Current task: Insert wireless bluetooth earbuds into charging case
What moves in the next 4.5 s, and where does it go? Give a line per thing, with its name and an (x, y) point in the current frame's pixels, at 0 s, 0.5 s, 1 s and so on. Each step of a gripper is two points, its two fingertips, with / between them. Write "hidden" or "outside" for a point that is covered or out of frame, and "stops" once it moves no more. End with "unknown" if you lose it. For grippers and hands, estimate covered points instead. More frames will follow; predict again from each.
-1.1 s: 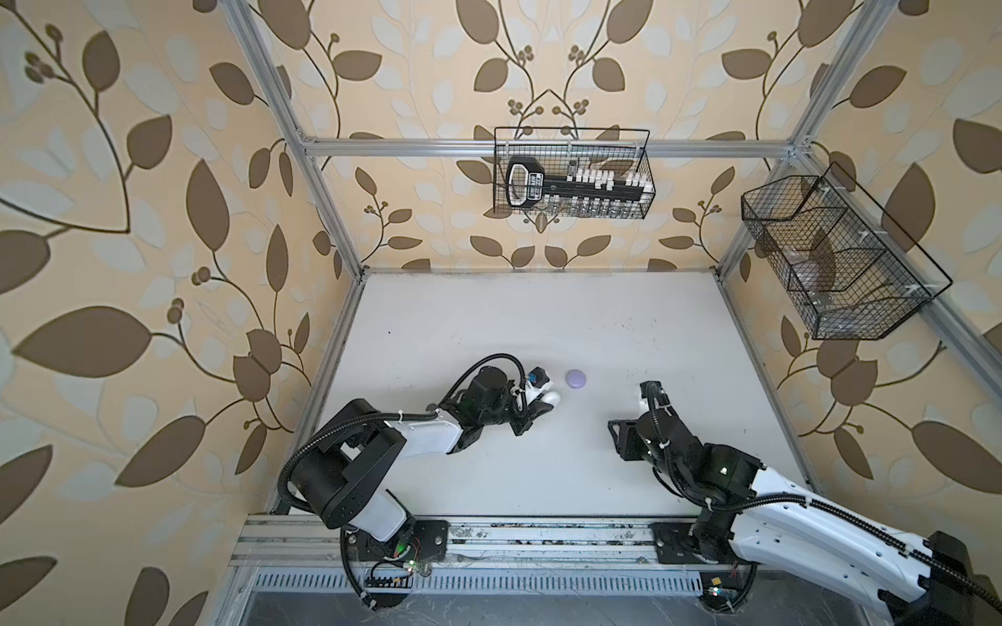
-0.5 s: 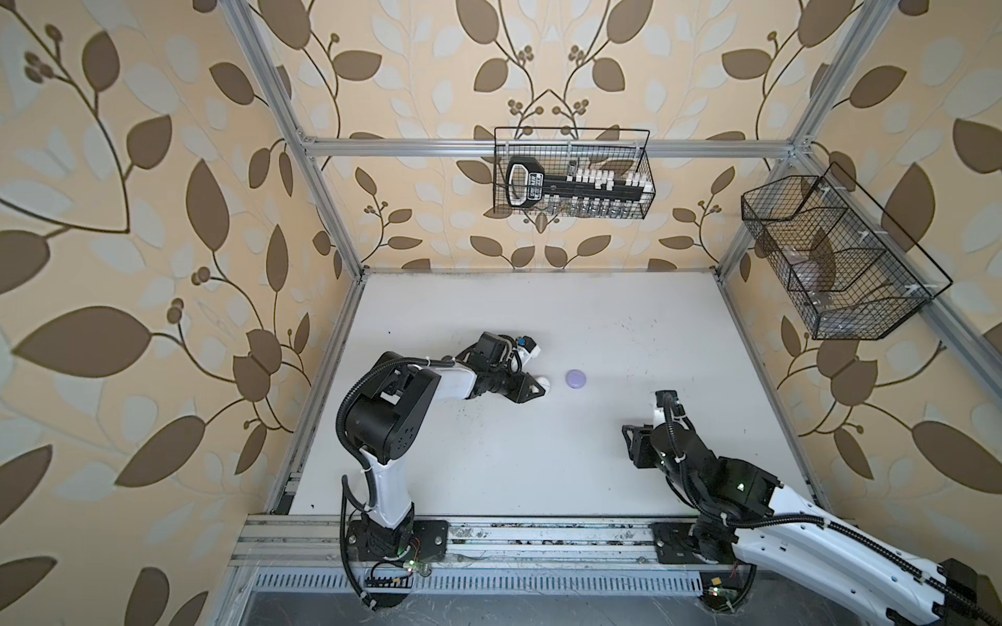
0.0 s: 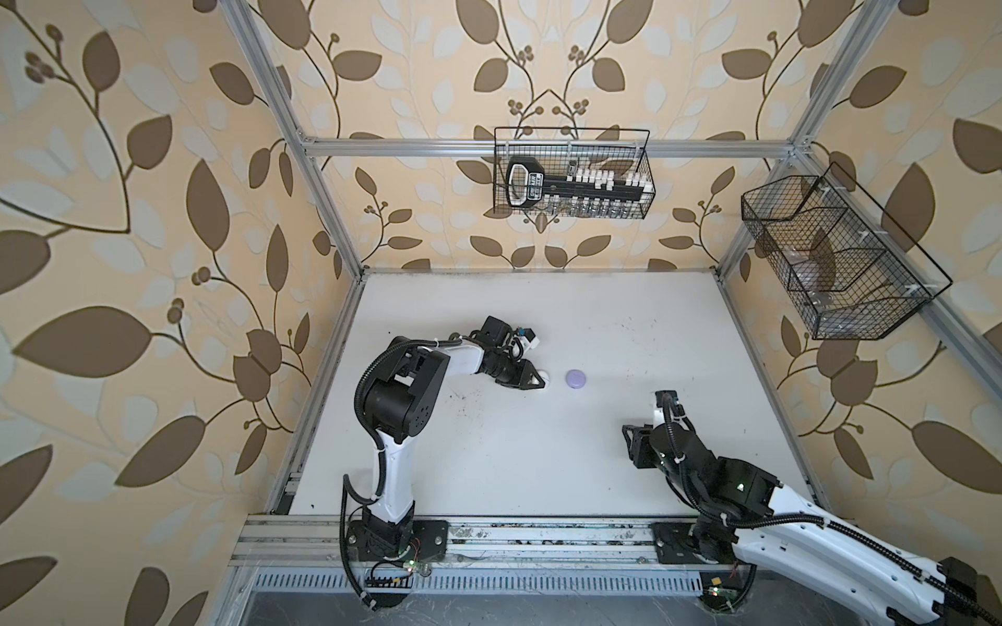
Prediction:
robot's left gripper: (539, 384)/(543, 385) (533, 387)/(541, 387) (520, 381)/(531, 381) (507, 377)/(519, 379) (449, 348)/(476, 354) (405, 361)/(437, 361) stops
robot's right gripper: (624, 429)/(643, 429) (623, 429)/(643, 429) (623, 429)/(643, 429) (623, 429)/(643, 429) (630, 408)/(667, 412) (661, 369)/(700, 379) (650, 360)/(690, 361) stops

